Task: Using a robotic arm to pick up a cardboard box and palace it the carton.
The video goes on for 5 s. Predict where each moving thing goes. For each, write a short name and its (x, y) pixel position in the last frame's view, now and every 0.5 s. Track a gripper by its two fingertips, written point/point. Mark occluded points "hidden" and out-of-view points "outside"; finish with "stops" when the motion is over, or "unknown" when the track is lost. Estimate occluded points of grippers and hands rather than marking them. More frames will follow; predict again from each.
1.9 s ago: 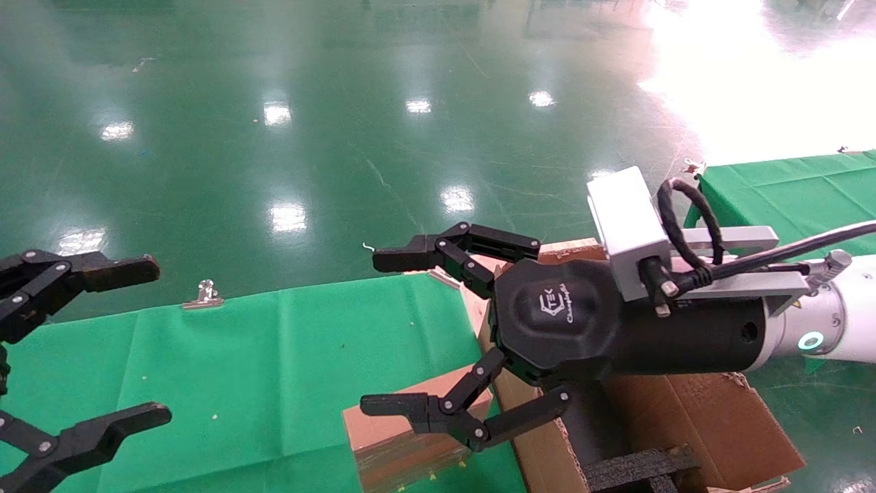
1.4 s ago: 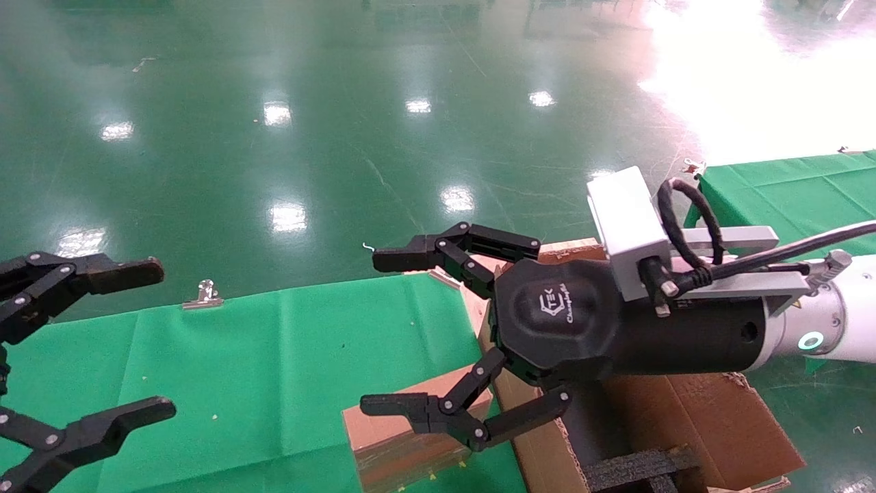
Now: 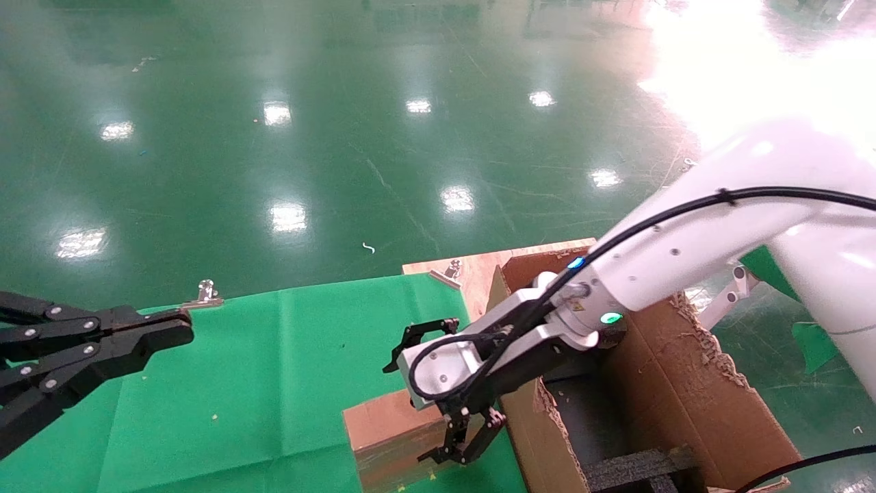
small brown cardboard box: (416, 433) (416, 433) (416, 433) (416, 432) (416, 431) (415, 372) (423, 267) (497, 238) (605, 278) (680, 317) (681, 338)
robot's left gripper: (122, 342)/(120, 326) (122, 337)/(121, 331) (122, 341)/(120, 327) (118, 364)/(112, 308) (105, 395)/(94, 289) (94, 410)/(81, 281) stops
robot's right gripper: (420, 448)/(393, 377) (434, 439)/(400, 380) (441, 441)/(405, 386) (435, 438)/(405, 392) (424, 430)/(409, 405) (418, 379)/(407, 360) (431, 255)/(421, 234) (495, 219)/(487, 198) (608, 235)/(602, 215) (692, 292)/(688, 274) (687, 309)/(690, 295)

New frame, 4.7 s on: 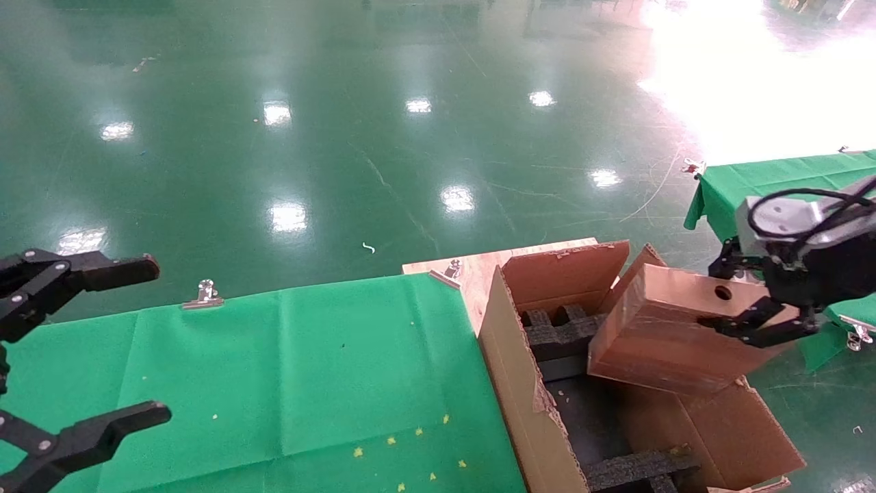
small brown cardboard box: (691, 331) (674, 342) (678, 339) (683, 337) (693, 346) (698, 361) (693, 365) (683, 373) (667, 378) (658, 381) (655, 386)
robot's right gripper: (699, 303)/(697, 286) (682, 312)/(688, 301) (683, 314)/(691, 306) (683, 314)/(692, 307) (696, 326)/(706, 320) (699, 338)/(711, 334) (697, 347)/(709, 344) (686, 359)/(697, 355) (665, 361)/(675, 358) (650, 366)/(659, 362) (648, 372)/(657, 369)

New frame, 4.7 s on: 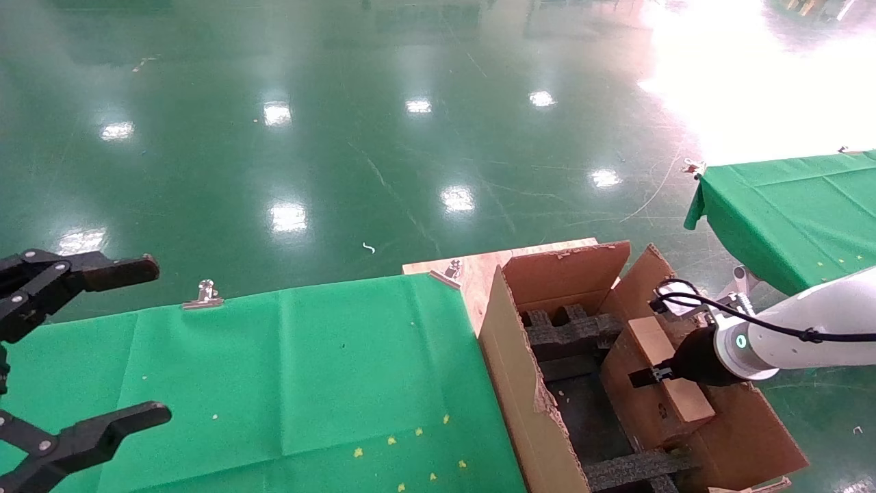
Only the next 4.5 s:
small brown cardboard box: (656, 383) (654, 388) (653, 390) (652, 392) (637, 398) (626, 404) stops
robot's right gripper: (648, 369)/(658, 365) (647, 375)/(656, 372) (643, 383)/(652, 379) (642, 381)/(658, 375) (629, 363)/(661, 352) (551, 286)/(591, 271) (492, 275)/(532, 257) (453, 290)/(489, 264) (399, 316)/(429, 272) (365, 342)/(386, 274)

